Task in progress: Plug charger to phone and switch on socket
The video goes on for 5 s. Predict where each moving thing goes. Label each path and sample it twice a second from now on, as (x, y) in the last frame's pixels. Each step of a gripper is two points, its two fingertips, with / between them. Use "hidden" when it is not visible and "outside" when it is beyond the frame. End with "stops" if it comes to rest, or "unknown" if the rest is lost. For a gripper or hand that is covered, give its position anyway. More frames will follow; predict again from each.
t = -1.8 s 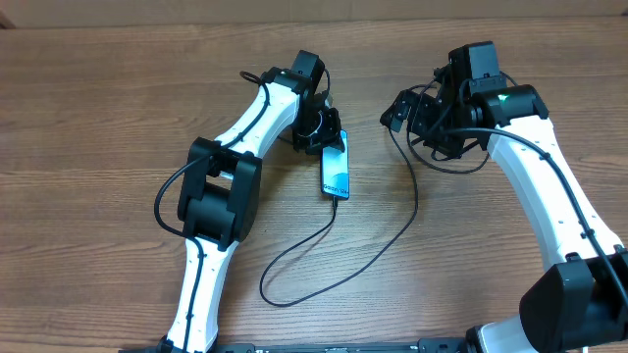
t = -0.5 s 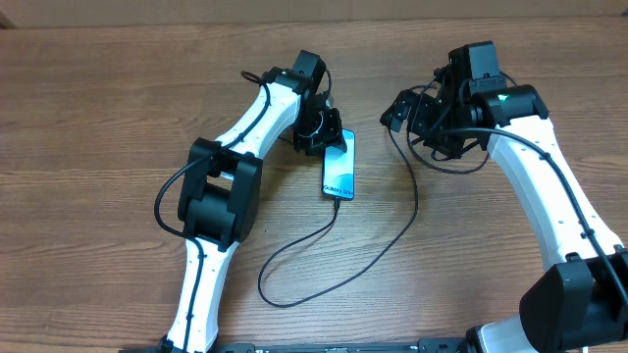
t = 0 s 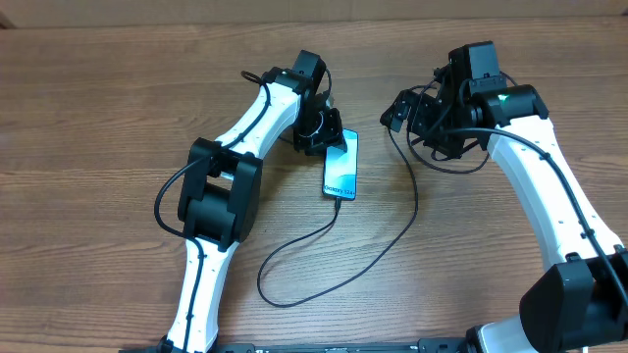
robot's left gripper: (331, 153)/(345, 148) (330, 154)/(345, 148) (327, 155)/(352, 146) (318, 157)/(345, 147) (287, 129)/(320, 125) (244, 98)/(285, 95) (215, 105)/(276, 102) stops
robot's right gripper: (385, 123)/(425, 141) (385, 124)/(425, 141) (385, 124)/(425, 141) (385, 124)/(425, 141) (385, 124)/(425, 141) (386, 126)/(426, 143) (386, 126)/(426, 143) (395, 126)/(436, 144) (497, 82)/(542, 108) (563, 101)/(603, 130) (536, 112)/(573, 136)

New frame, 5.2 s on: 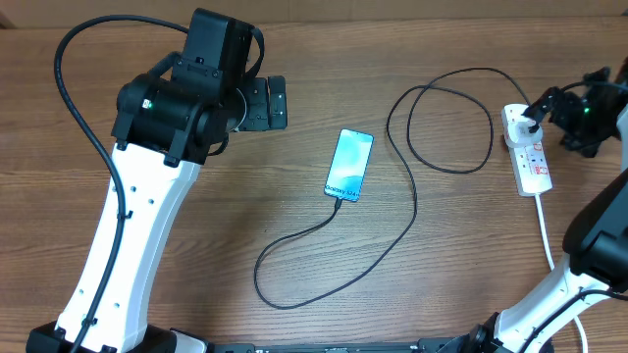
robot's right gripper: (523, 118)/(559, 141) (511, 122)/(546, 142) (506, 128)/(540, 148) stops

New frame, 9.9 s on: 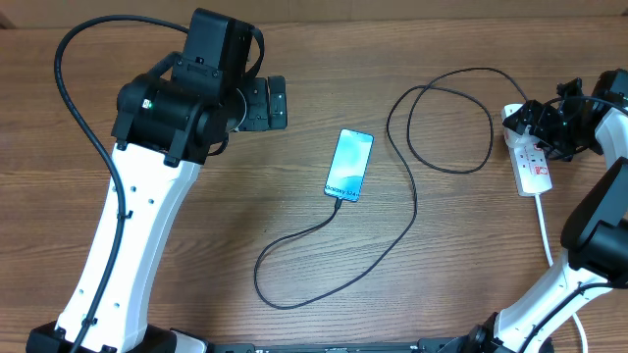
robot's left gripper: (215, 105)/(275, 102) (215, 105)/(275, 102) (215, 105)/(275, 102) (215, 105)/(275, 102) (215, 105)/(275, 102) (215, 105)/(275, 102) (215, 105)/(275, 102) (215, 105)/(275, 102) (215, 105)/(275, 102) (213, 108)/(274, 105) (219, 87)/(279, 83)
robot's right gripper: (504, 127)/(537, 145) (504, 128)/(536, 145) (502, 128)/(533, 147) (504, 127)/(537, 149) (510, 125)/(545, 148) (542, 111)/(585, 141) (572, 116)/(623, 152) stops

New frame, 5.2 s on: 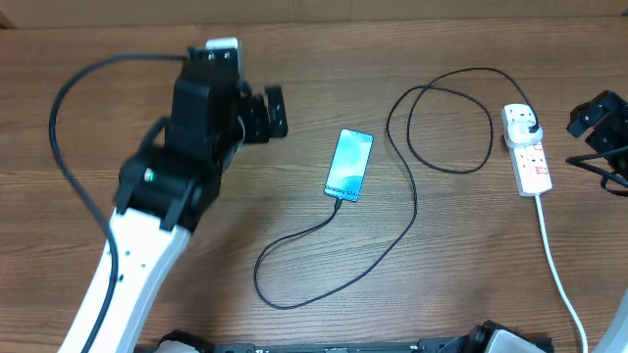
robot's left gripper: (219, 99)/(276, 95) (194, 118)/(250, 117) (153, 166)/(210, 168) (147, 196)/(200, 192) (154, 212)/(203, 204) stops
robot's right gripper: (571, 116)/(621, 153) (571, 117)/(621, 153) (571, 117)/(621, 153) (571, 117)/(621, 153) (571, 117)/(621, 153) (571, 117)/(621, 153) (571, 117)/(621, 153) (571, 117)/(621, 153) (573, 113)/(623, 149) (528, 70)/(583, 85) (468, 137)/(522, 129)

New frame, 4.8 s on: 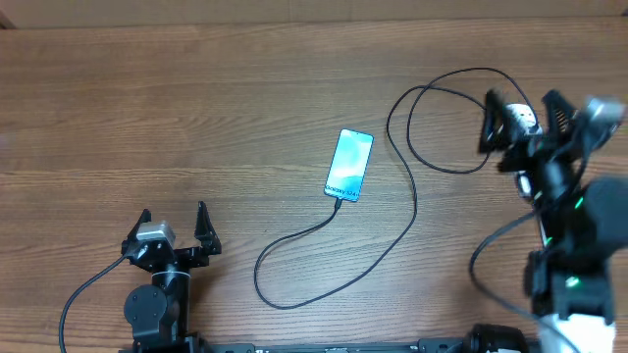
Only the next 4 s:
robot's right gripper: (486, 98)/(542, 96) (455, 175)/(505, 167) (444, 198)/(490, 193) (439, 203)/(488, 195) (447, 200)/(499, 196) stops

